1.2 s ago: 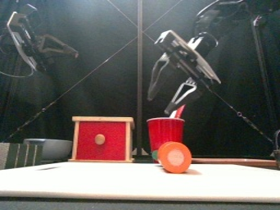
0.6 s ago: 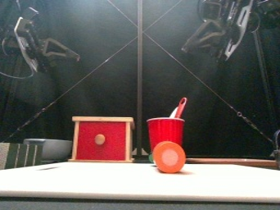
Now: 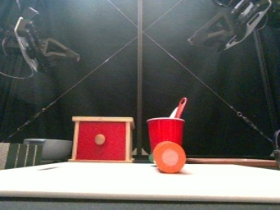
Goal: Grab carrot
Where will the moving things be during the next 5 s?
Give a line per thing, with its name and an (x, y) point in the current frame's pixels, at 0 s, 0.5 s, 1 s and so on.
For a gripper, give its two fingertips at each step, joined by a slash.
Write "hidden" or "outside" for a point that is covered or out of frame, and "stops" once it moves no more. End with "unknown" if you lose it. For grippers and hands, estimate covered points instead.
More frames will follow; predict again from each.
left gripper: (78, 59)/(79, 57) (78, 60)/(79, 58) (76, 65)/(77, 64) (83, 59)/(83, 58) (97, 43)/(98, 42) (102, 44)/(103, 42) (101, 47)/(102, 46) (99, 51)/(100, 49) stops
right gripper: (189, 40)/(191, 43) (190, 42)/(192, 45) (191, 51)/(194, 55) (189, 54)/(192, 57) (185, 49)/(187, 52) (182, 44)/(185, 47) (182, 48)/(185, 51) (182, 52)/(185, 55) (180, 73)/(182, 76) (176, 102)/(181, 109) (170, 109)/(197, 132)

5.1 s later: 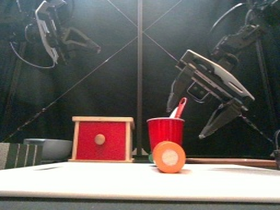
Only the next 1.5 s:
right gripper: (168, 111)/(200, 137) (153, 135)/(195, 154) (145, 152)/(189, 163) (149, 160)/(182, 160)

